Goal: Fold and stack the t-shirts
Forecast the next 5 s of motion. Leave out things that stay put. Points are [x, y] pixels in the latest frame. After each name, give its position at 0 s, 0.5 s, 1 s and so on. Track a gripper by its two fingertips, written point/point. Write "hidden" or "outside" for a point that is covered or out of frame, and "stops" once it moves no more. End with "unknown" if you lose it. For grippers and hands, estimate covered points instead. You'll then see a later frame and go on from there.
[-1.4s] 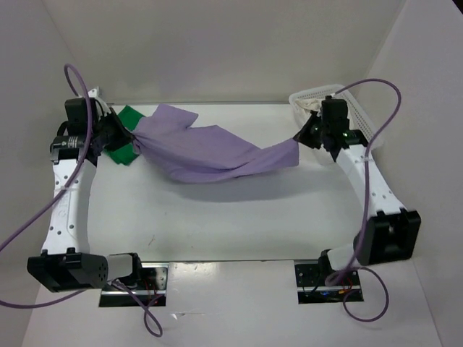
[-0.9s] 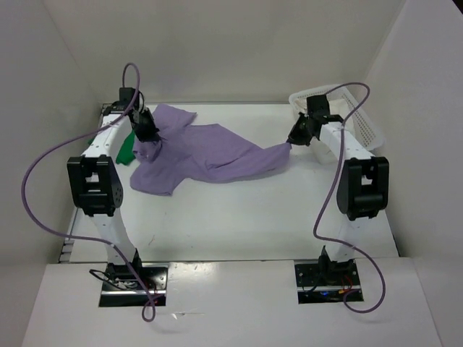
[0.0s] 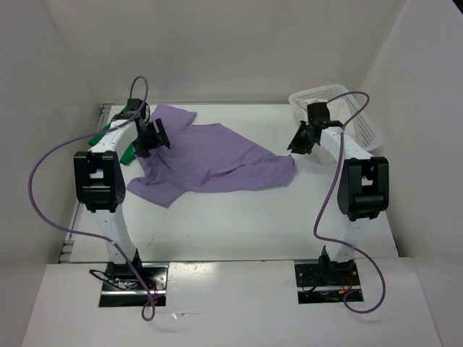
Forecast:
purple t-shirt: [200, 159] [199, 159] [199, 159] [199, 159] [200, 159] [200, 158] [200, 158] [204, 151] [213, 131] [219, 129] [208, 136]
robot's left gripper: [151, 155]/[168, 147] [124, 180]/[126, 178] [125, 193]/[131, 185] [128, 183]/[128, 183] [139, 170]/[139, 170] [150, 176]/[150, 176] [150, 176]/[150, 176] [152, 169]/[152, 169] [108, 70]/[108, 70] [73, 11]/[73, 11] [115, 56]/[115, 56]
robot's right gripper: [289, 149]/[291, 151] [290, 153]/[290, 153] [283, 163]/[283, 163] [283, 170]/[287, 173] [286, 184]/[292, 189] [287, 175]/[292, 180] [290, 177]/[291, 178] [289, 178]/[289, 178] [318, 85]/[318, 85] [345, 32]/[345, 32] [278, 56]/[278, 56]

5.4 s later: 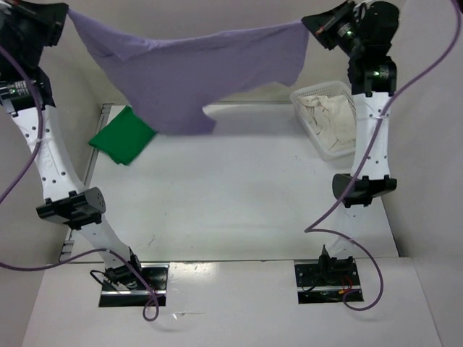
purple t-shirt: [184, 72] [205, 110] [213, 143] [216, 147] [218, 143] stops
robot's left gripper: [67, 3]/[67, 3] [116, 103]/[116, 103] [142, 171]/[142, 171] [139, 172]/[139, 172] [141, 139]/[141, 139] [151, 119]/[151, 119] [157, 120]/[167, 111] [151, 146]/[153, 145] [146, 171]/[152, 163] [144, 165]/[147, 160] [144, 153]/[144, 153]
robot's right gripper: [301, 19]/[301, 19] [287, 112]/[287, 112] [296, 181]/[296, 181] [301, 189]/[301, 189] [302, 177]/[302, 177] [298, 152]/[298, 152] [296, 148]/[299, 151] [292, 162]/[292, 162] [288, 173]/[294, 180] [293, 177]/[294, 179] [298, 172]/[298, 172]

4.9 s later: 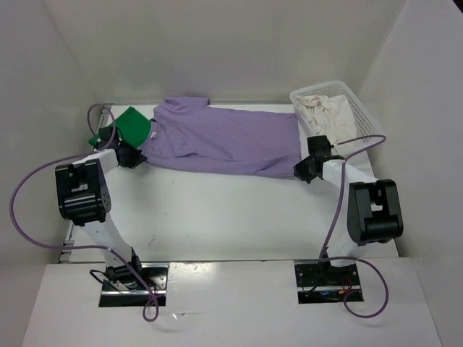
purple t-shirt: [221, 140] [224, 150] [225, 162] [225, 175] stops
robot's left gripper: [145, 157]/[145, 157] [136, 144]/[136, 144] [130, 193]/[136, 186] [143, 175]/[143, 175] [168, 195]/[174, 189] [166, 191]/[169, 188] [171, 208]/[177, 203] [177, 201]/[177, 201] [185, 184]/[185, 184] [190, 168]/[196, 165] [199, 167]/[208, 162]
robot's right gripper: [296, 174]/[296, 174] [316, 178]/[316, 178] [315, 190]/[318, 193] [311, 183]/[311, 183] [290, 193]/[290, 193] [291, 190]/[291, 190] [291, 190]/[291, 190] [290, 191]/[290, 191] [291, 192]/[291, 192] [296, 193]/[296, 193] [307, 189]/[310, 193]

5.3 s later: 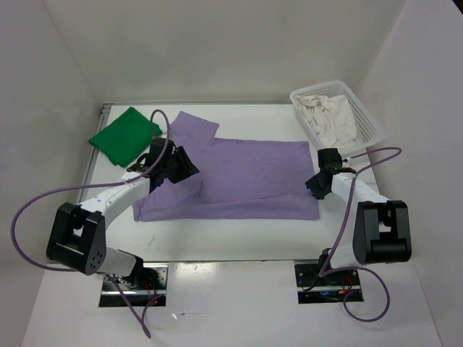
robot's left gripper: [189, 175]/[198, 170] [176, 185]/[184, 179] [170, 186]/[177, 180] [163, 185]/[169, 179] [174, 183]/[181, 178] [186, 191]/[193, 186] [176, 187]/[183, 181] [170, 182]/[177, 176] [176, 194]/[181, 189] [173, 209]/[179, 203] [155, 199]/[162, 191]
robot's right gripper: [310, 189]/[313, 194] [308, 191]/[311, 195] [308, 190]/[308, 190] [319, 186]/[319, 186] [307, 187]/[309, 191] [307, 188]/[307, 188] [316, 186]/[316, 186] [315, 187]/[320, 193] [296, 181]/[296, 181] [269, 209]/[269, 209] [273, 229]/[273, 229]

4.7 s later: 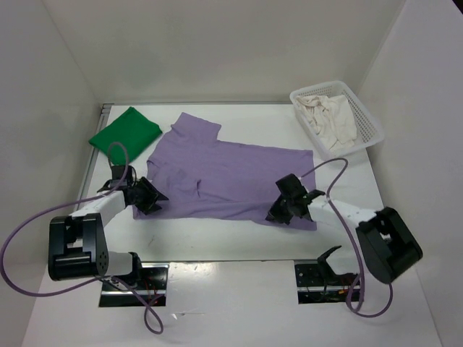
purple t-shirt: [224, 178] [226, 180] [226, 180] [226, 180] [223, 189] [221, 202] stops
robot's left gripper: [161, 207]/[167, 198] [158, 193]/[165, 187] [166, 187]/[171, 183] [165, 177]/[169, 172] [162, 149]/[167, 145] [163, 128]/[173, 124] [175, 125]/[183, 124] [172, 130]/[181, 128] [176, 131]/[176, 131] [179, 123]/[179, 123] [181, 126]/[181, 126]
robot's right gripper: [267, 218]/[267, 218] [270, 221]/[270, 221] [213, 212]/[213, 212] [205, 213]/[205, 213] [191, 231]/[191, 231] [205, 228]/[210, 228] [226, 188]/[226, 188] [248, 181]/[248, 181] [268, 172]/[273, 174] [305, 167]/[310, 172] [308, 162]/[313, 166]

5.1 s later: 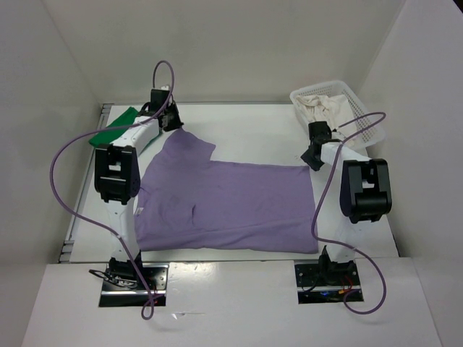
purple t-shirt: [221, 202] [221, 202] [221, 203] [221, 203] [222, 206] [224, 211] [224, 215] stops
robot's left gripper: [181, 126]/[181, 126] [181, 129]/[181, 129] [179, 132]/[179, 132] [178, 134]/[178, 134] [169, 140]/[169, 140] [152, 161]/[152, 161] [160, 167]/[160, 167] [169, 191]/[169, 191] [149, 193]/[150, 193] [149, 186]/[154, 183] [159, 187]/[161, 186]
robot's right gripper: [308, 162]/[313, 166] [304, 162]/[309, 166] [307, 166]/[308, 167] [307, 167]/[307, 167] [309, 170]/[309, 170] [309, 181]/[309, 181] [313, 182]/[313, 182] [315, 189]/[315, 189] [284, 187]/[284, 187] [220, 206]/[220, 206] [194, 212]/[199, 213]

